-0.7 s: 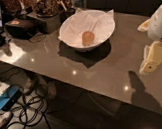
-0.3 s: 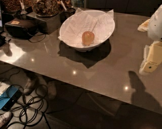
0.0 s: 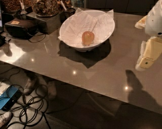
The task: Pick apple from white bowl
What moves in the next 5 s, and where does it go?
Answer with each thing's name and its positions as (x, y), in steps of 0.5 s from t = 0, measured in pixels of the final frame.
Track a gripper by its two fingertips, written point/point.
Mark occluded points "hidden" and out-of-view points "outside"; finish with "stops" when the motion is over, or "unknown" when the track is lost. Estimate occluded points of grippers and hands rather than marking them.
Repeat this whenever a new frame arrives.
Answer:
robot gripper with yellow fingers: (139, 69)/(136, 26) (127, 54)/(123, 16) (120, 46)/(117, 9) (112, 40)/(115, 10) (104, 34)/(111, 11) (97, 30)/(106, 12) (92, 32)/(101, 15) (89, 33)/(98, 19) (87, 35)/(96, 22) (86, 36)/(95, 24) (86, 37)/(94, 26)

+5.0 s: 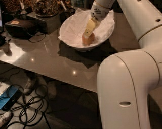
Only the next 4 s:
red-yellow apple: (88, 38) (88, 38) (88, 38) (88, 38) (87, 38) (86, 37) (85, 32) (83, 25) (82, 19)
robot gripper with yellow fingers: (86, 37)/(94, 26) (85, 39)/(93, 28) (83, 41)/(92, 30) (83, 43)/(90, 33) (84, 44)/(89, 35) (83, 43)/(88, 34) (82, 39)/(87, 29) (80, 33)/(86, 23) (79, 27)/(84, 16)

